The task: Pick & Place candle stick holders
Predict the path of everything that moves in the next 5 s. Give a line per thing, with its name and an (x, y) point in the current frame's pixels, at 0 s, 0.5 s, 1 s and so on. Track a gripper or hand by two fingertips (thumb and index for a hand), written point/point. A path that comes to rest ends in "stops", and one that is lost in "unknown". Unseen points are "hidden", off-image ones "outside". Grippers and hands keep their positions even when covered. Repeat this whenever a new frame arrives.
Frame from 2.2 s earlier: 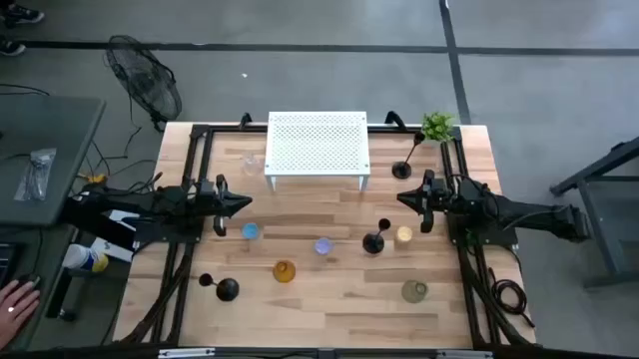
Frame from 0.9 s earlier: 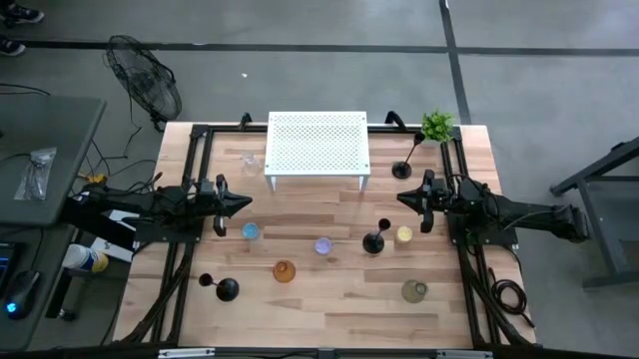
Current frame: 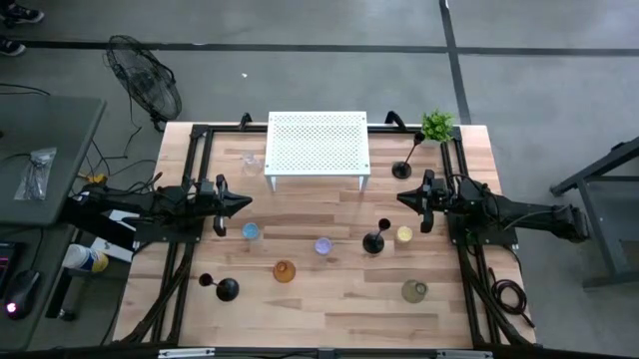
robot's right gripper: (396, 198)/(397, 196) (396, 198)/(397, 196) (396, 197)/(397, 195) (396, 197)/(397, 195) (403, 176)/(404, 174) (411, 165)/(417, 161) (407, 155)/(417, 150) (404, 148)/(414, 144) stops

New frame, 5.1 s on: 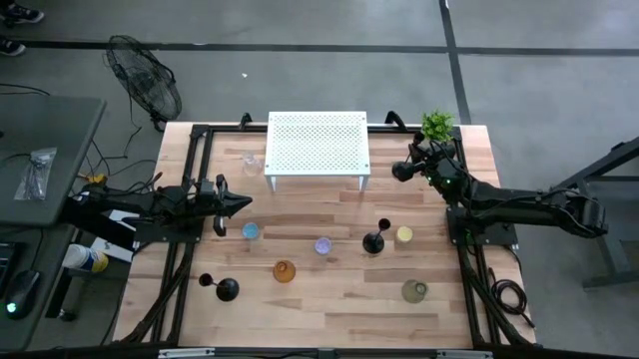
tall black candlestick holder: (407, 159) (405, 145) (403, 132) (388, 117) (365, 106) (360, 103) (358, 101) (357, 99) (353, 98) (354, 100) (356, 103)
hand on the right: outside outside outside outside outside (414, 356)/(436, 337) (407, 354)/(435, 329) (400, 351)/(435, 320) (395, 350)/(433, 317) stops
robot's right gripper: (408, 145)/(410, 144) (406, 135)/(408, 134) (410, 117)/(412, 116) (386, 93)/(388, 92) (360, 88)/(362, 86) (353, 84)/(355, 82) (354, 81)/(356, 79) (356, 79)/(358, 78) (352, 81)/(354, 79) stops

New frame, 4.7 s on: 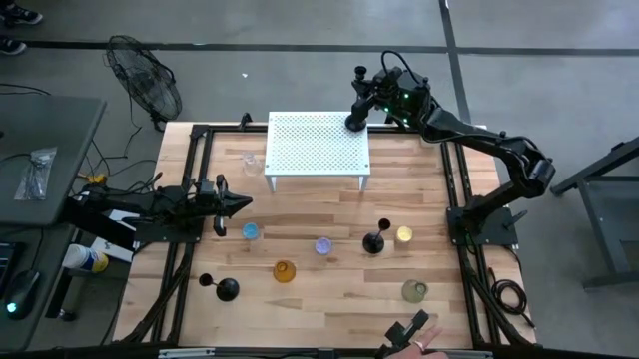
robot's right gripper: (353, 83)/(354, 82) (352, 84)/(354, 83) (351, 85)/(356, 81) (349, 88)/(360, 78) (355, 100)/(367, 89) (379, 149)/(387, 136) (398, 194)/(402, 179) (401, 230)/(400, 214) (386, 241)/(385, 225) (374, 237)/(374, 223) (376, 236)/(376, 227)

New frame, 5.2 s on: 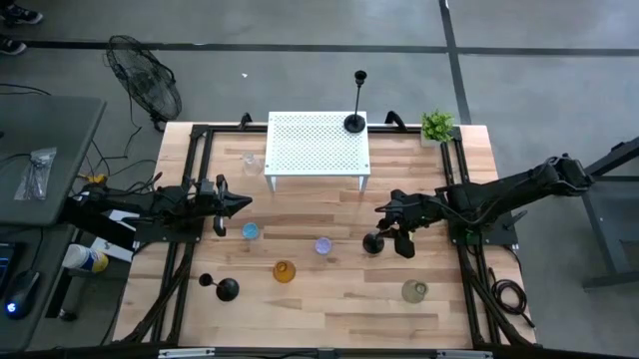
black candlestick holder: (376, 237) (376, 238) (376, 239) (375, 239) (371, 238) (379, 234) (392, 230) stops
robot's right gripper: (377, 235)/(377, 228) (377, 233)/(377, 230) (377, 234)/(377, 232) (374, 234)/(374, 231) (371, 232)/(371, 230) (370, 220)/(370, 217) (374, 197)/(374, 195) (383, 204)/(383, 202) (408, 212)/(409, 202) (404, 215)/(412, 204) (384, 204)/(398, 207)

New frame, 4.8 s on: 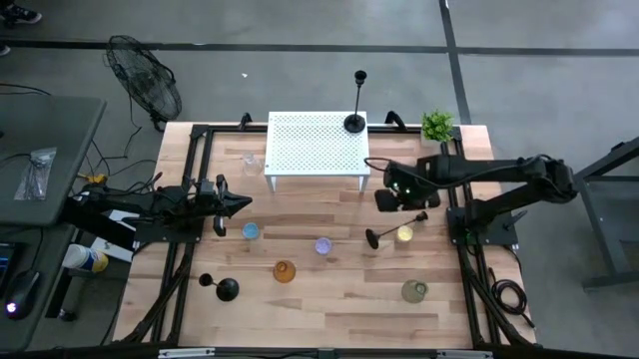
black candlestick holder: (393, 228) (393, 228) (393, 228) (393, 228) (393, 228) (389, 223) (385, 218) stops
robot's right gripper: (388, 210)/(401, 209) (377, 208)/(390, 215) (381, 222)/(392, 232) (382, 224)/(393, 234) (380, 225)/(391, 234) (379, 226)/(384, 229) (379, 223)/(381, 225) (378, 223)/(380, 223) (379, 219)/(381, 220) (378, 218)/(382, 220) (378, 212)/(389, 217)

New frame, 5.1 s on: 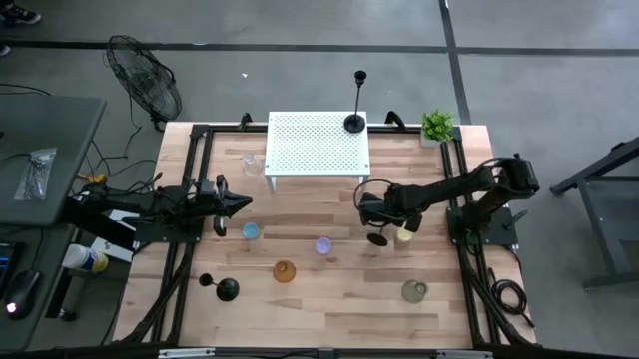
robot's right gripper: (380, 211)/(389, 215) (382, 213)/(389, 216) (384, 214)/(386, 215) (384, 211)/(386, 211) (380, 209)/(386, 211) (378, 215)/(380, 215) (377, 216)/(381, 217) (376, 222)/(378, 222) (375, 222)/(377, 221) (379, 223)/(381, 223) (384, 215)/(386, 215)

